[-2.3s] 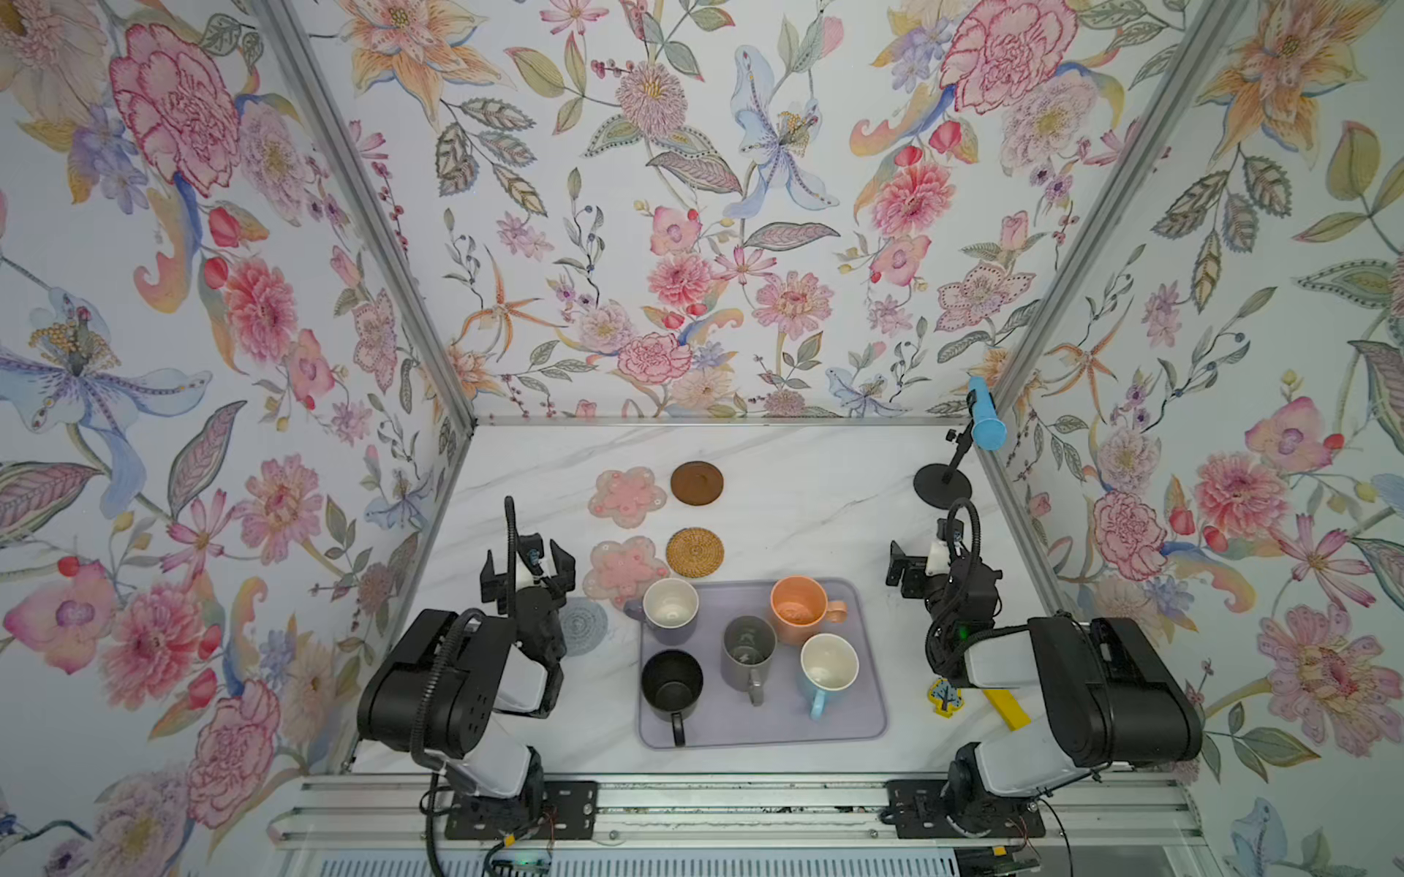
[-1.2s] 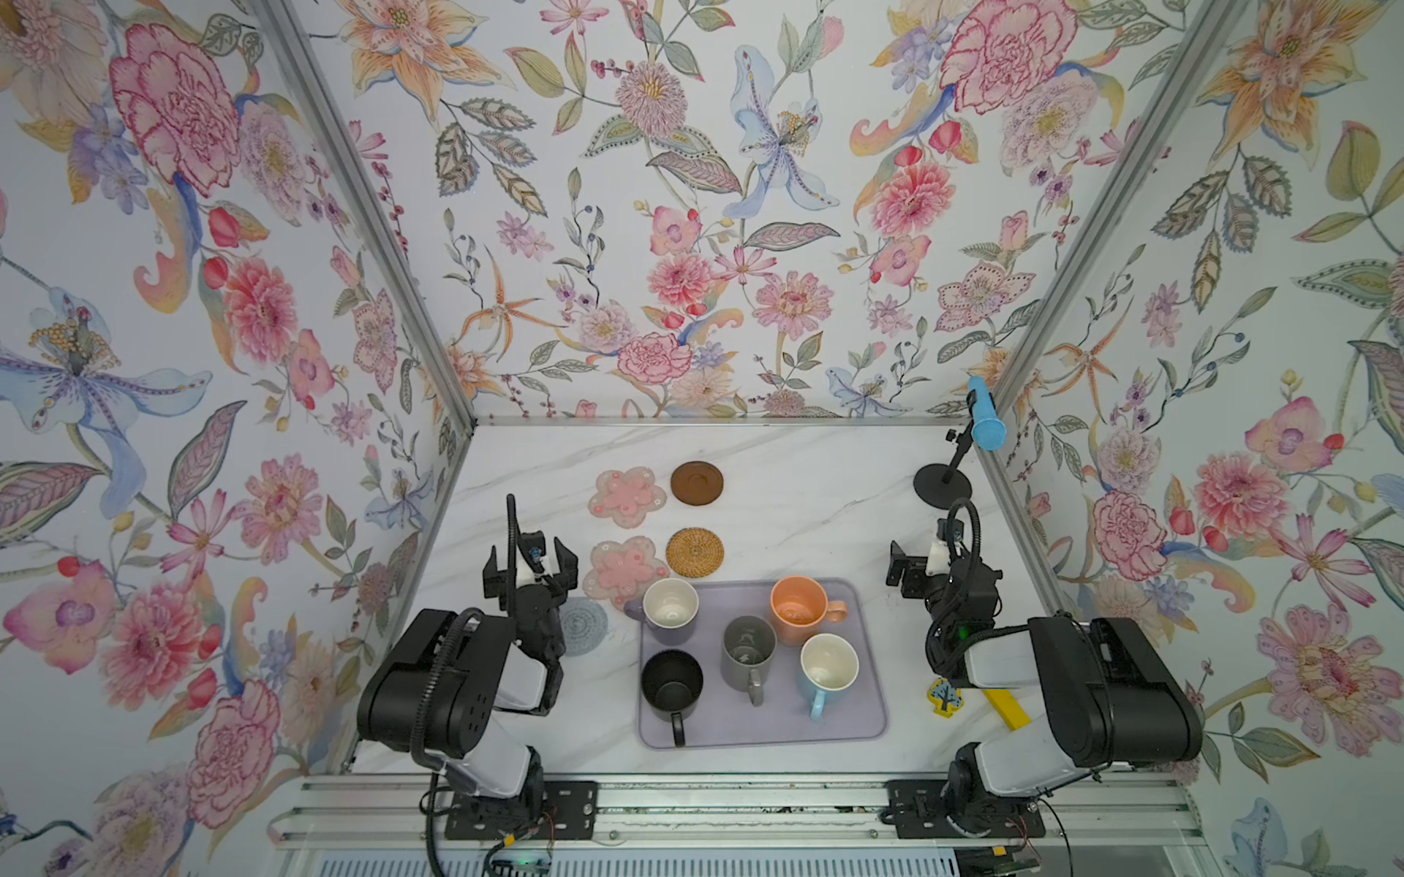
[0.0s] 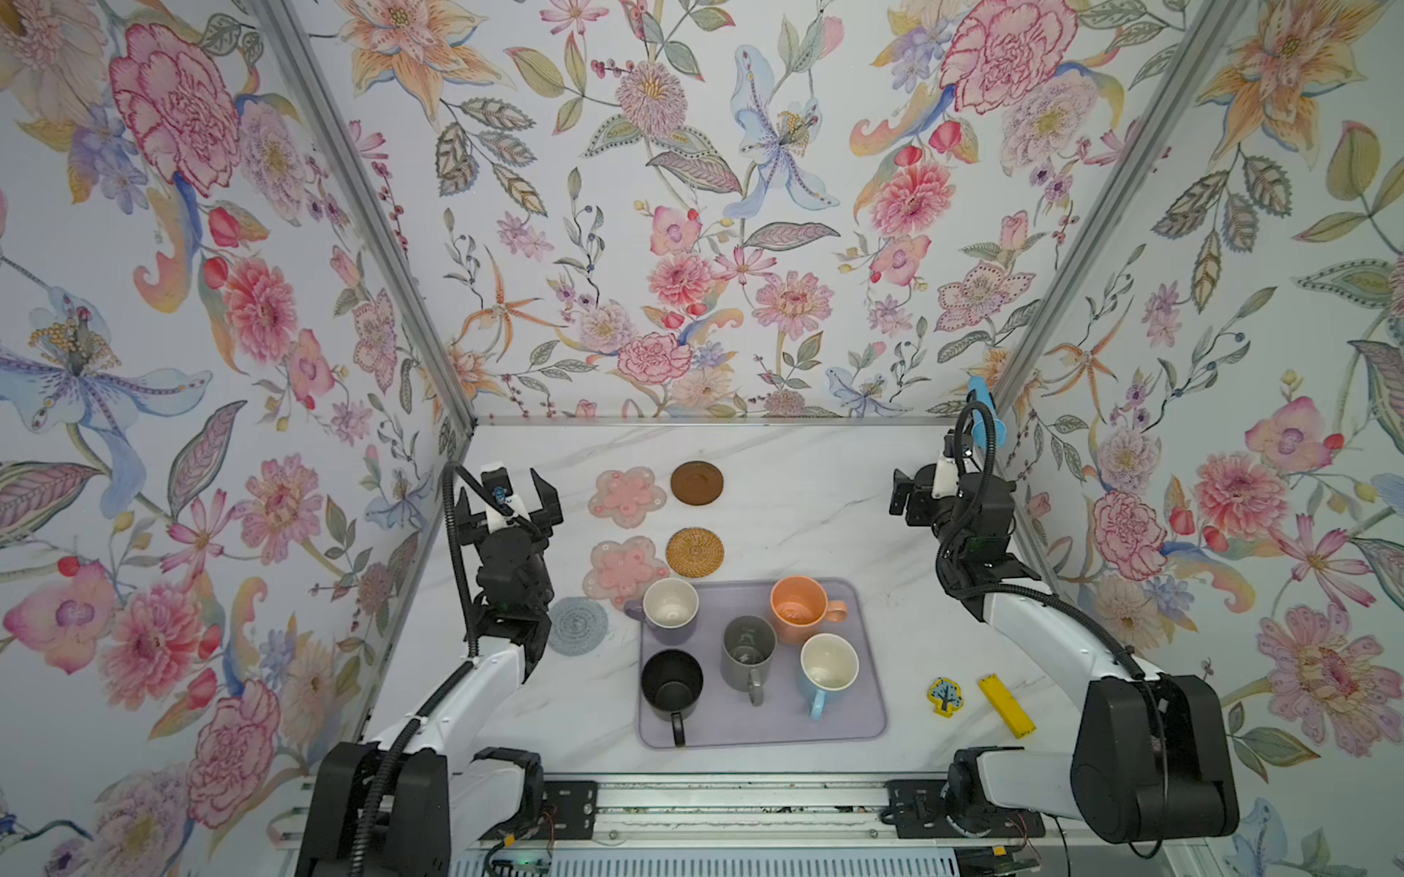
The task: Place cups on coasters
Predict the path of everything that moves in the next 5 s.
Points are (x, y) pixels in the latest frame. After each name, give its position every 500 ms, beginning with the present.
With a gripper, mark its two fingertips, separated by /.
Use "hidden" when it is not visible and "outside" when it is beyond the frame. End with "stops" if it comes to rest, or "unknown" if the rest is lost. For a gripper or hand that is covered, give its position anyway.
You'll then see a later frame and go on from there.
dark brown round coaster: (695, 482) (695, 482) (695, 482) (695, 482) (695, 482) (695, 482) (695, 482) (716, 485) (760, 491) (804, 497) hidden
left gripper: (465, 485)/(535, 469) (463, 471)/(533, 454) (464, 463)/(530, 447) (471, 461)/(534, 447) (487, 468)/(546, 457) (499, 470)/(554, 459) (500, 469)/(555, 458) (500, 471)/(555, 461) (503, 474)/(558, 467) (513, 471)/(565, 464) (520, 466)/(570, 459)
right gripper: (891, 511)/(895, 471) (820, 491)/(816, 454) (771, 483)/(767, 447) (734, 480)/(729, 447) (714, 486)/(710, 457) (700, 491)/(697, 464) (698, 491)/(695, 465) (717, 491)/(714, 465) (758, 492)/(757, 466) (797, 497)/(796, 471) (794, 505)/(791, 478)

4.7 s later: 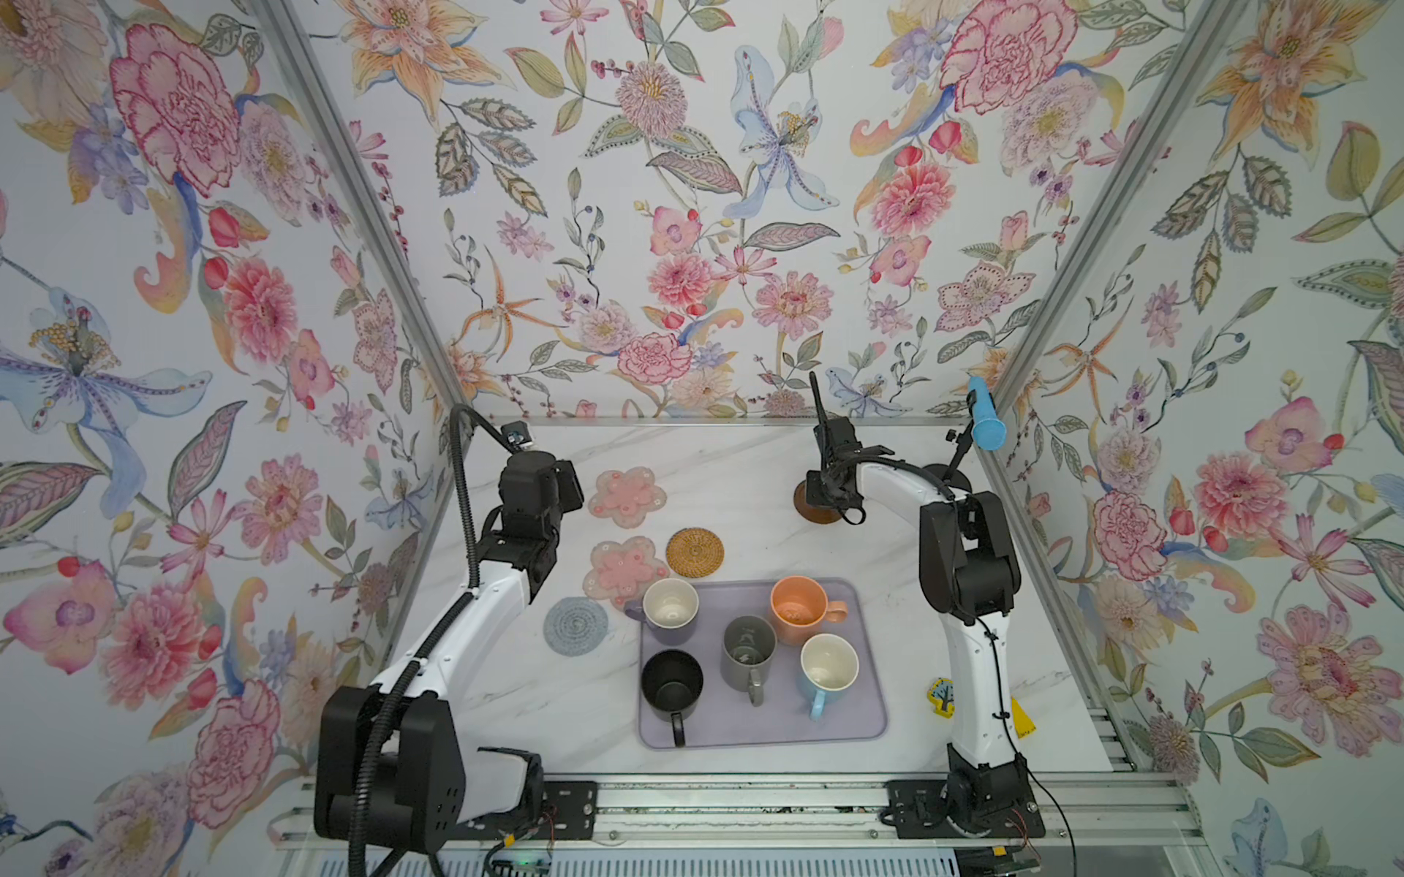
dark brown round coaster: (818, 500) hidden hidden hidden (827, 504) (827, 504) (827, 506) (829, 508) (849, 509) stops
tan woven round coaster: (693, 553) (693, 553) (693, 553) (693, 553) (693, 553) (695, 545) (741, 516) (770, 505) (793, 506) (774, 513) (778, 509)
left gripper: (518, 467)/(568, 460) (521, 465)/(572, 458) (525, 463)/(575, 456) (529, 460)/(579, 454) (529, 460)/(579, 454) (527, 460)/(577, 454) (526, 460)/(577, 454) (528, 460)/(579, 454) (529, 460)/(579, 454) (537, 462)/(583, 456) (550, 481)/(590, 474)
right gripper: (810, 500)/(807, 474) (783, 508)/(778, 481) (755, 517)/(747, 489) (726, 526)/(715, 498) (702, 554)/(695, 527) (698, 552)/(691, 526) (740, 520)/(733, 492) (766, 510)/(759, 481) (786, 509)/(782, 480) (765, 515)/(759, 486) (774, 509)/(767, 481)

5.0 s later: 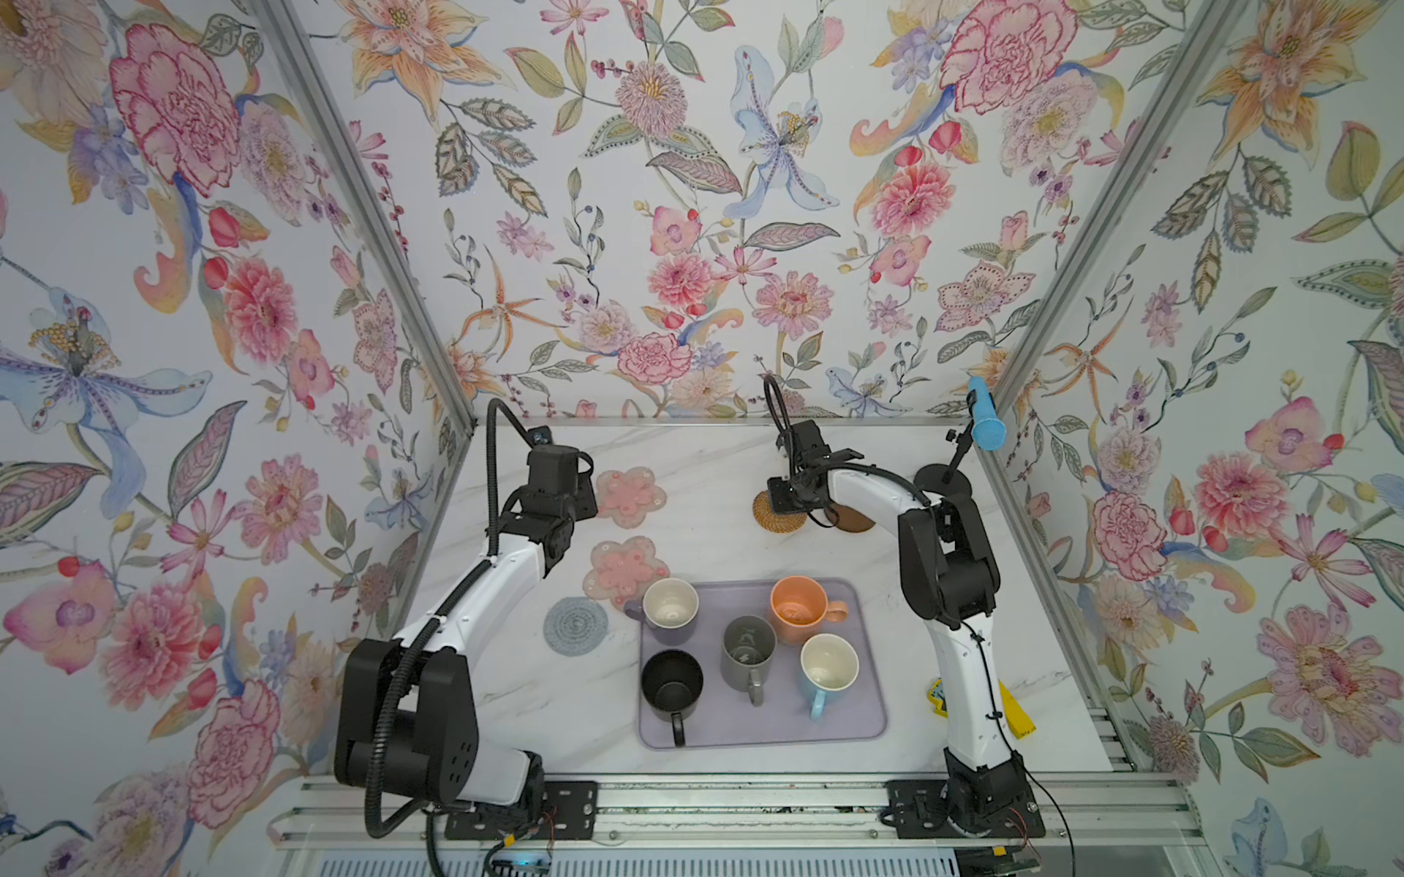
pink flower coaster: (627, 496) (627, 496) (627, 496) (627, 496) (628, 496) (630, 496) (636, 498) (656, 500) (669, 499) stops
left gripper: (551, 482)/(590, 476) (581, 557)/(603, 548) (601, 555)/(621, 544) (605, 494)/(622, 479) (598, 481)/(613, 468) (601, 493)/(619, 480) (614, 500)/(634, 487) (632, 509)/(652, 496) (645, 512)/(664, 501) stops
right gripper: (774, 509)/(768, 480) (763, 496)/(759, 465) (735, 496)/(726, 469) (730, 497)/(721, 470) (730, 501)/(721, 474) (735, 504)/(728, 476) (741, 506)/(735, 480) (746, 511)/(737, 485) (724, 519)/(716, 494) (705, 525)/(699, 501) (699, 518)/(692, 494)

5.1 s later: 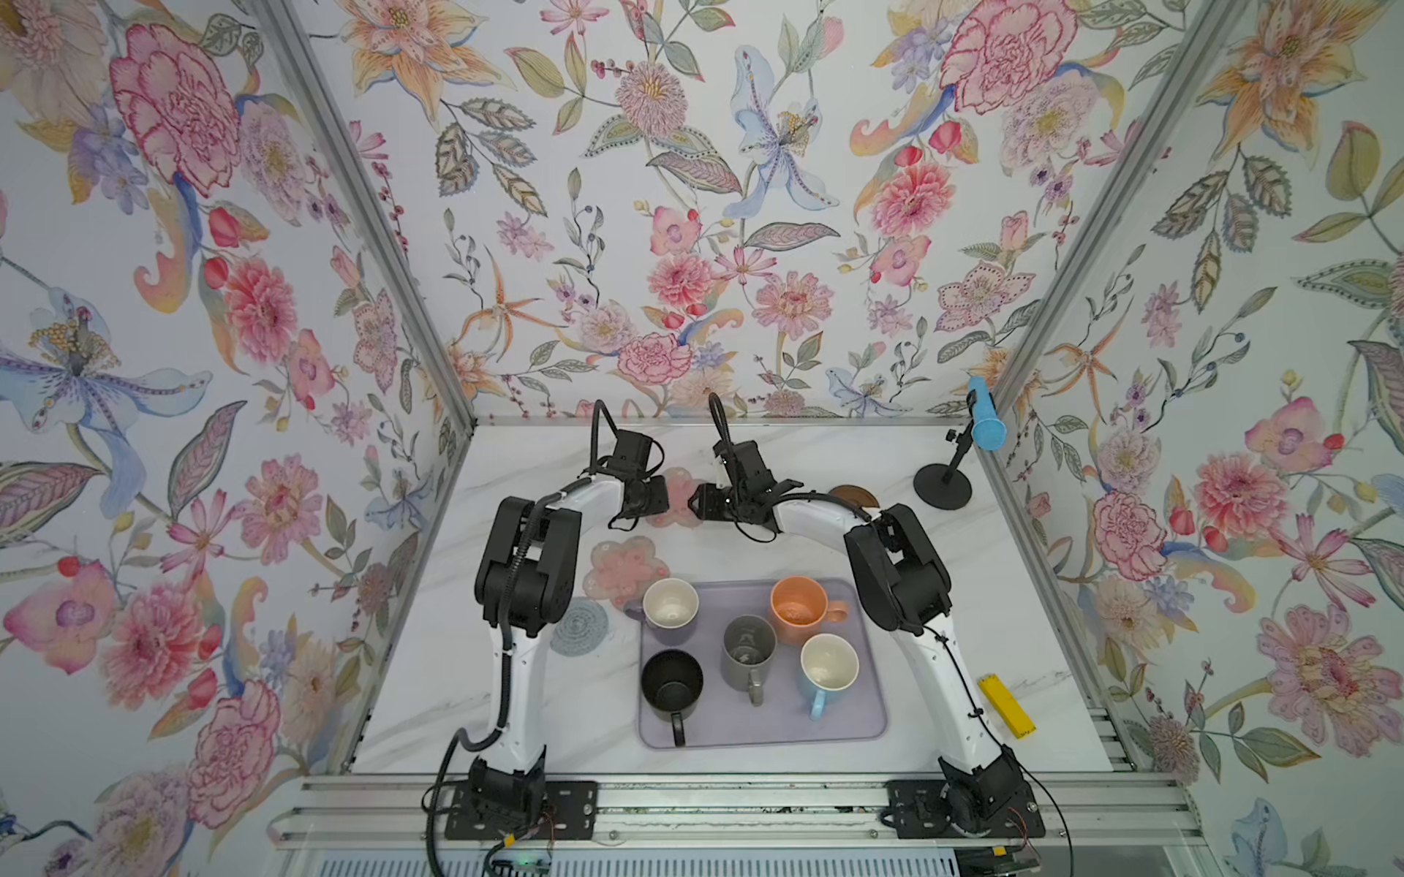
pink flower coaster: (673, 498) (691, 509) (700, 513) stops
pink flower coaster: (625, 570) (625, 570) (625, 570) (625, 570) (625, 570) (626, 570) (631, 565) (636, 557) (634, 548) (627, 544) (620, 532)
left gripper: (649, 513)/(667, 502) (663, 520)/(680, 509) (671, 526)/(689, 515) (629, 532)/(627, 497) (619, 582)/(615, 545) (626, 602)/(619, 567) (628, 597)/(621, 563) (630, 583)/(621, 550) (616, 559)/(610, 528) (614, 555)/(608, 522) (609, 540)/(602, 510)
right gripper: (698, 517)/(691, 493) (709, 537)/(702, 513) (726, 537)/(720, 511) (720, 522)/(709, 498) (701, 519)/(685, 497) (682, 546)/(665, 528) (682, 546)/(665, 528) (682, 546)/(665, 528) (685, 563)/(668, 546) (665, 559)/(649, 542) (654, 549)/(640, 530)

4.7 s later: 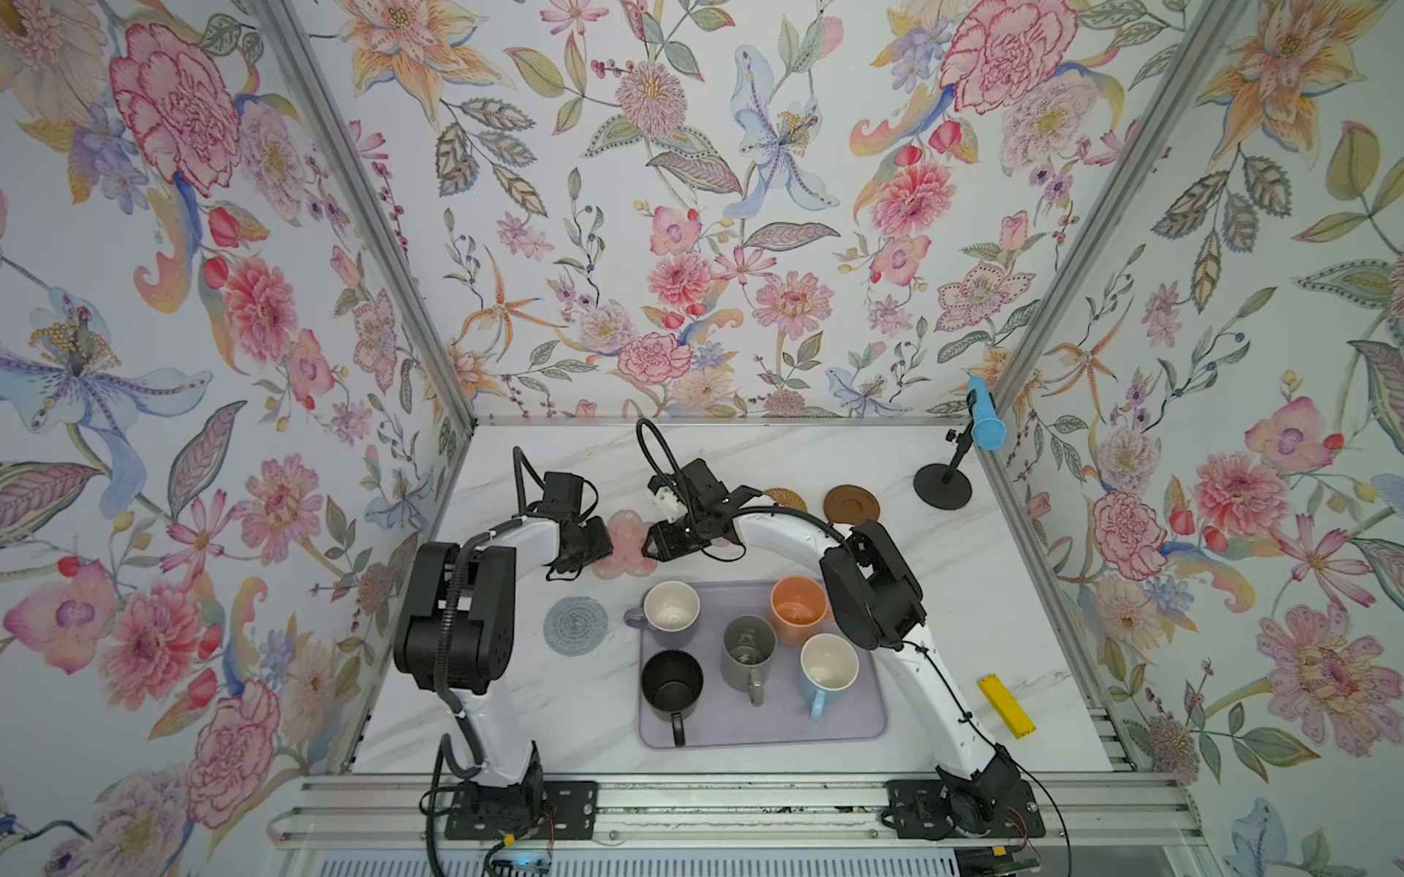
pink flower coaster: (621, 544) (619, 524) (622, 514) stops
blue-gray round coaster: (575, 625) (575, 625) (575, 625) (575, 625) (575, 625) (577, 617) (575, 589) (566, 545) (560, 526) (559, 526) (548, 520)
left gripper: (610, 553)/(603, 522) (608, 531)/(601, 502) (609, 521)/(603, 492) (599, 506)/(591, 474) (586, 570)/(576, 537) (587, 627)/(574, 596) (589, 606)/(577, 577) (579, 557)/(569, 529) (554, 522)/(546, 494) (576, 517)/(566, 489) (572, 516)/(563, 489)
right gripper: (658, 559)/(645, 539) (650, 542)/(637, 524) (651, 532)/(638, 513) (654, 523)/(641, 505) (682, 504)/(665, 482) (735, 503)/(716, 477) (773, 510)/(754, 482) (796, 512)/(778, 482) (805, 515)/(788, 482) (796, 522)/(781, 493) (794, 525)/(779, 496)

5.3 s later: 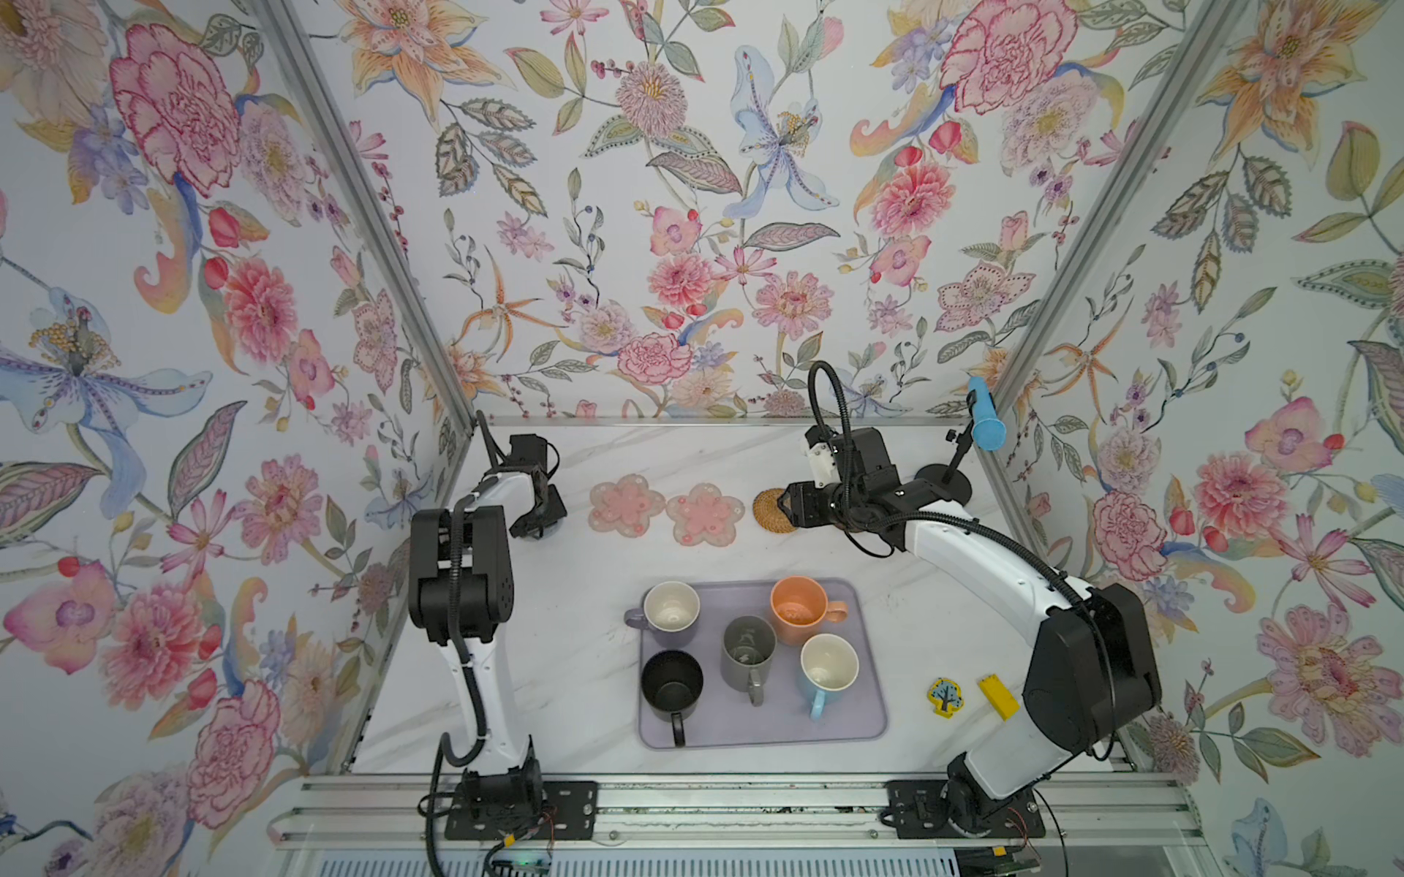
lavender mug with cream interior: (669, 612) (669, 612) (669, 612) (669, 612) (669, 612) (669, 612) (669, 612) (669, 612) (678, 605) (688, 598) (695, 592)
left gripper: (564, 515)/(555, 489) (557, 515)/(548, 487) (586, 535)/(581, 500) (588, 600)/(583, 560) (597, 669)/(592, 625) (610, 651)/(612, 610) (632, 627)/(645, 590) (652, 656)/(671, 623) (658, 642)/(678, 610) (659, 634)/(683, 603) (660, 627)/(687, 599)

